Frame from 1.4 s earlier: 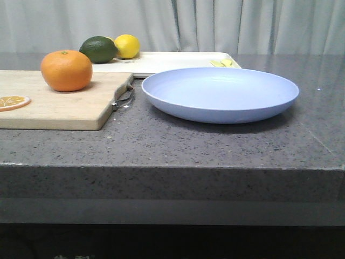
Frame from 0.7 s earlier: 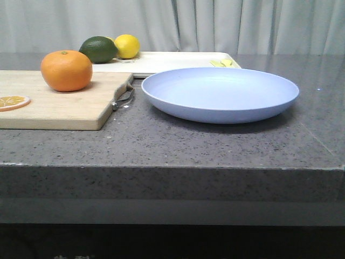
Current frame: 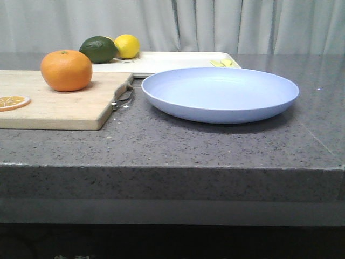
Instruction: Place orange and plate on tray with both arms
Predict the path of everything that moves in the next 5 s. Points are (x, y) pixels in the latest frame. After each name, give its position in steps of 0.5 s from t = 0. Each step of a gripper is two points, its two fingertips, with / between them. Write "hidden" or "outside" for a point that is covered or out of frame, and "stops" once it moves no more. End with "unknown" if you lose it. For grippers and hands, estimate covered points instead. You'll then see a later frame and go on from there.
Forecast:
orange: (67, 71) (67, 71) (67, 71) (67, 71) (67, 71) (67, 71) (67, 71) (67, 71) (67, 71) (67, 71) (69, 55)
robot's left gripper: outside outside outside outside outside outside outside (39, 64)/(81, 64) (92, 94)/(128, 95) (96, 114)/(132, 116) (98, 115)/(130, 117)

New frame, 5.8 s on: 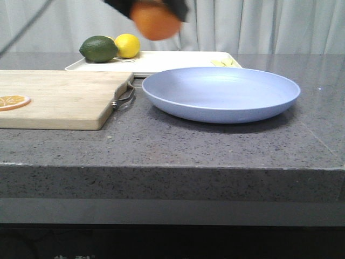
orange: (156, 20) (206, 67) (213, 77) (213, 77) (213, 77) (213, 77) (213, 77) (213, 77) (213, 77) (212, 76) (205, 72)
light blue plate: (220, 95) (220, 95) (220, 95) (220, 95) (220, 95) (220, 95) (220, 95) (220, 95) (220, 95) (219, 94) (213, 89)
robot's left gripper: (185, 62)/(217, 61) (244, 114)/(279, 119) (241, 112)/(284, 118) (235, 65)/(269, 68) (237, 76)/(238, 76) (148, 67)/(148, 67) (54, 96)/(54, 96) outside outside stops
robot's right gripper: outside outside outside outside outside outside outside outside outside (340, 29)/outside (277, 80)/(302, 87)

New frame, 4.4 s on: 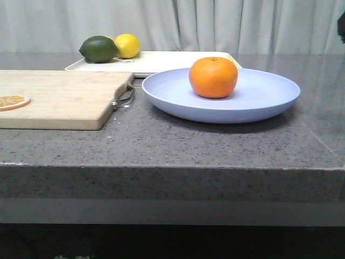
orange: (213, 77) (206, 73) (199, 69) (189, 62) (168, 43) (158, 36) (163, 45) (164, 47) (165, 49) stops
light blue plate: (220, 95) (214, 90) (208, 85) (198, 77) (173, 56) (159, 47) (162, 55) (163, 57) (163, 58) stops
robot's right gripper: outside (287, 73)/(312, 80) (276, 86)/(281, 88) (257, 55)/(261, 56) (215, 25)/(217, 27) (204, 60)/(206, 61) (207, 58)/(209, 59) (206, 52)/(215, 60) outside outside outside

